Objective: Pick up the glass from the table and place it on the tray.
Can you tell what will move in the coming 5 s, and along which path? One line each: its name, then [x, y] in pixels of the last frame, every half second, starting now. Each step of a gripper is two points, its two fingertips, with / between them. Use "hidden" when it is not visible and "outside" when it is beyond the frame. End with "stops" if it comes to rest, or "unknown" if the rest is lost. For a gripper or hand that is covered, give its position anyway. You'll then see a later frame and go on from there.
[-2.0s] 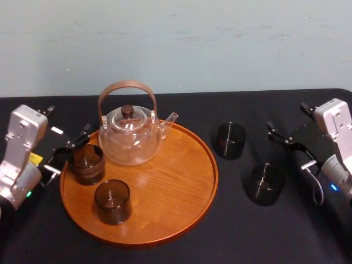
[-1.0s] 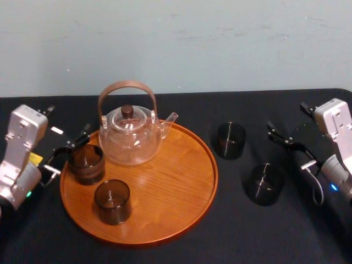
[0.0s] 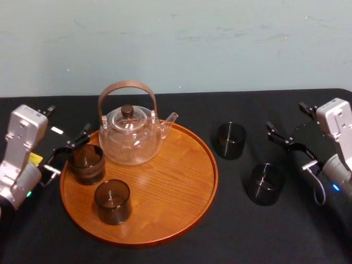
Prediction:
robot's right gripper: [270, 121]/[301, 105] [277, 128]/[308, 111] [282, 148]/[312, 131] [277, 178]/[304, 158] [273, 193]/[298, 172] [266, 194]/[291, 174] [261, 195]/[285, 176] [256, 191]/[280, 173] [251, 186]/[275, 168] stops

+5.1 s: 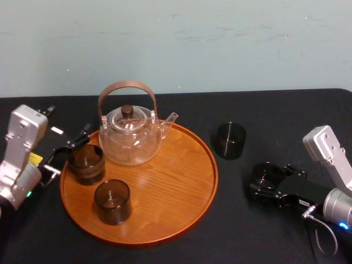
smoky glass cup: [266, 183] [263, 169] [236, 160] [209, 160] [181, 173] [173, 189] [172, 196] [172, 201] stops
robot's right gripper: [252, 185]/[274, 168] [249, 173]/[270, 154] [224, 158]/[244, 136] [189, 164]/[206, 140] [163, 181]/[178, 154] [159, 197]/[174, 171] [160, 207]/[174, 181] [160, 209]/[174, 183] [160, 211]/[175, 182] [163, 209]/[178, 180] [181, 207]/[195, 176]

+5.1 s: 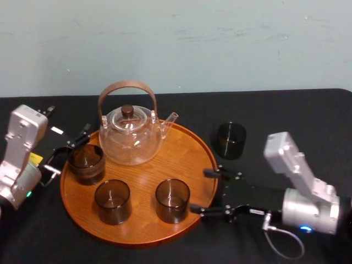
robot's right gripper: [190, 203]/[204, 172] [220, 182]/[238, 155] [246, 160]/[271, 143] [249, 158]/[275, 144] [241, 155]/[266, 141] [230, 152]/[254, 138] [223, 147]/[247, 134] [220, 146]/[243, 132] [217, 143]/[240, 130] stops

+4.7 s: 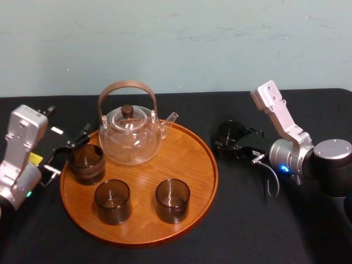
smoky glass cup: [230, 139] [230, 139] [239, 130] [234, 121] [221, 123] [202, 135] [187, 146] [188, 153] [187, 157] stops
robot's right gripper: [218, 142]/[239, 130] [218, 142]/[239, 130] [225, 135]/[247, 122] [225, 122]/[247, 107] [203, 128]/[224, 110] [181, 141]/[200, 122] [174, 153]/[193, 134] [176, 161]/[194, 143] [175, 165]/[193, 147] stops

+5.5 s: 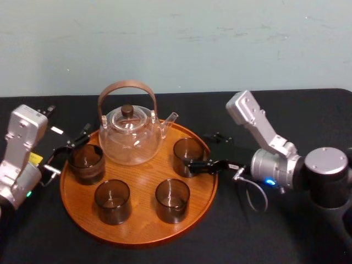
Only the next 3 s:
robot's right gripper: [184, 158]/[204, 137] [199, 146]/[220, 125] [230, 141]/[253, 120] [254, 129]/[283, 114] [257, 129]/[288, 119] stops

